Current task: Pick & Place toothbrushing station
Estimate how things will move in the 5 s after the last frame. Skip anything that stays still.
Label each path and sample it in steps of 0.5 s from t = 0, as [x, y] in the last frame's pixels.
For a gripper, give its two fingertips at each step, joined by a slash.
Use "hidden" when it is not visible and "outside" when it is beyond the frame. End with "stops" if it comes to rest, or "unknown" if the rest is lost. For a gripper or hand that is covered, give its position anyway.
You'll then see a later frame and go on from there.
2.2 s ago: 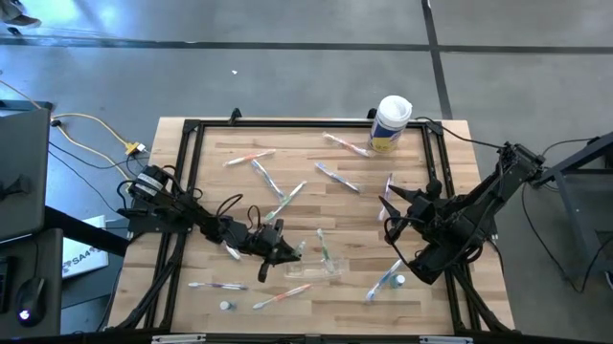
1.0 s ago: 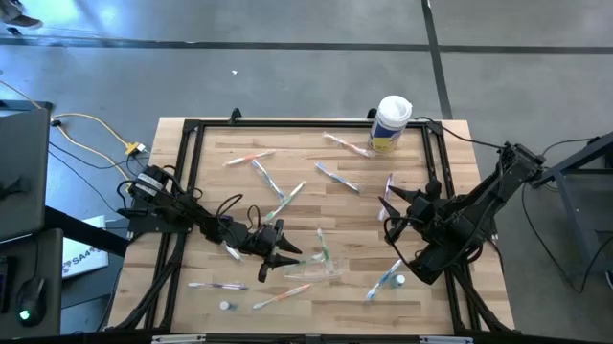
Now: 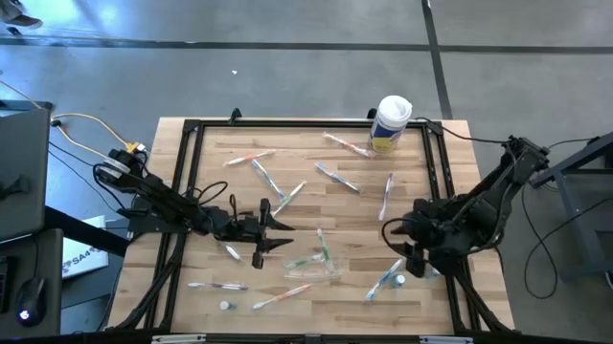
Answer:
robot's right gripper: [388, 244]/[390, 233] [397, 262]/[403, 247] [396, 279]/[403, 263] [398, 280]/[407, 264] [396, 282]/[404, 267] [394, 285]/[403, 270] [391, 287]/[399, 273] [391, 285]/[400, 272] [392, 285]/[401, 273] [396, 283]/[400, 278] [397, 276]/[400, 271]

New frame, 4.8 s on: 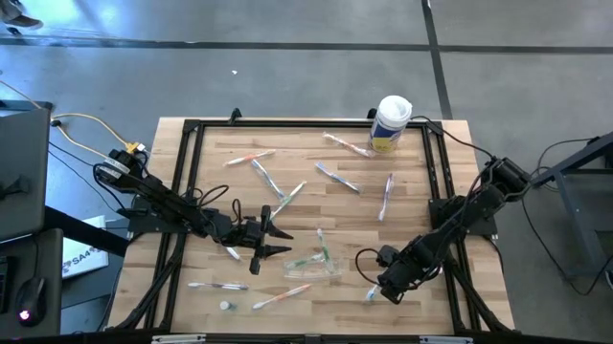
clear plastic tray: [313, 269] [313, 269] [313, 269] [313, 269] [313, 269] [315, 268] [320, 267] [327, 264] stops
small teal mouthwash bottle: hidden hidden [365, 266] [342, 269] [328, 268] [319, 268] hidden hidden [327, 262] stops
robot's left gripper: [293, 240]/[291, 250] [293, 240]/[291, 250] [284, 240]/[282, 250] [273, 233]/[272, 244] stops
robot's right gripper: [396, 281]/[399, 276] [398, 272]/[401, 267] [370, 270]/[370, 263] [349, 270]/[347, 263] [333, 272]/[331, 265] [326, 270]/[323, 263] [327, 267]/[324, 261] [335, 257]/[334, 251] [335, 255]/[333, 247] [334, 253]/[333, 250] [346, 258]/[345, 254]

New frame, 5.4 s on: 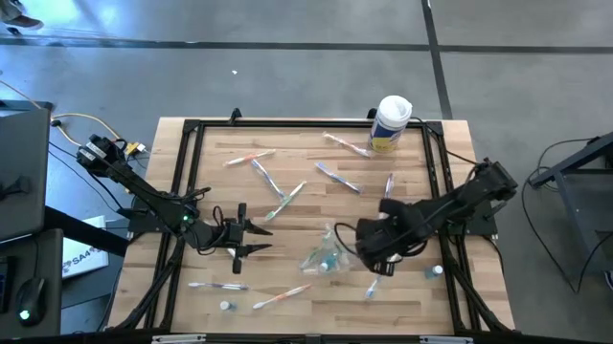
small teal mouthwash bottle: [433, 272] [433, 272] [433, 272] hidden hidden hidden hidden hidden hidden [376, 277] [335, 265]
robot's right gripper: [376, 239]/[377, 236] [385, 246]/[390, 237] [425, 251]/[438, 242] [437, 264]/[450, 256] [435, 272]/[448, 265] [430, 274]/[443, 268] [432, 273]/[443, 268] [439, 274]/[444, 272] [430, 284]/[435, 281] [383, 279]/[384, 273] [349, 264]/[350, 258]

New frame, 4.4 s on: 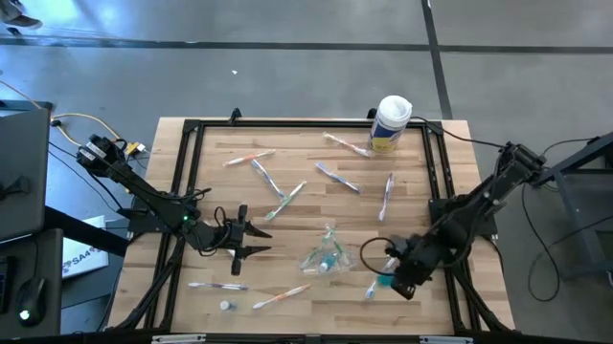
small teal mouthwash bottle: [386, 280] [336, 265] [332, 264] [327, 263] hidden hidden hidden hidden hidden [326, 268] [326, 268]
robot's right gripper: [393, 280]/[396, 275] [352, 265]/[353, 259] [342, 255]/[344, 249] [338, 254]/[340, 249] [339, 255]/[341, 249] [336, 254]/[340, 246] [328, 258]/[333, 250] [328, 258]/[331, 252] [328, 258]/[331, 251] [328, 261]/[332, 251] [327, 263]/[331, 254]

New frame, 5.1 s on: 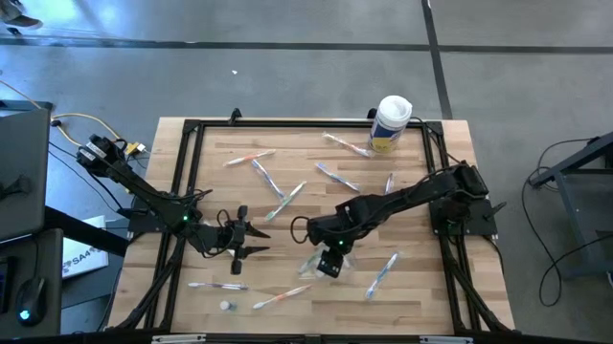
robot's left gripper: [270, 238]/[270, 248] [271, 240]/[270, 250] [263, 252]/[260, 262] [236, 292]/[232, 303] [230, 296]/[227, 306] [230, 295]/[227, 306] [234, 291]/[231, 304] [230, 291]/[225, 311] stops
robot's right gripper: [328, 264]/[332, 255] [344, 263]/[347, 252] [359, 250]/[363, 237] [364, 251]/[368, 239] [364, 251]/[368, 238] [363, 251]/[367, 238] [363, 250]/[367, 237] [363, 250]/[367, 237] [362, 250]/[367, 237] [362, 250]/[366, 237] [359, 243]/[364, 230]

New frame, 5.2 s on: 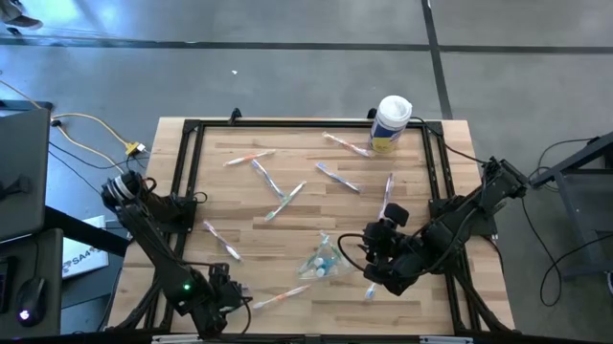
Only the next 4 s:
small teal mouthwash bottle: [228, 306] [228, 306] hidden hidden hidden hidden hidden [330, 270] [333, 268]
robot's left gripper: [229, 291]/[227, 311] [229, 292]/[227, 311] [230, 295]/[228, 308] [228, 298]/[227, 305] [239, 274]/[238, 281] [277, 263]/[272, 268] [308, 258]/[302, 261] [332, 263]/[326, 265] [333, 265]/[327, 267]
robot's right gripper: [359, 243]/[364, 231] [359, 243]/[364, 231] [359, 243]/[364, 231] [359, 243]/[364, 231] [363, 239]/[369, 227] [378, 235]/[382, 228] stops

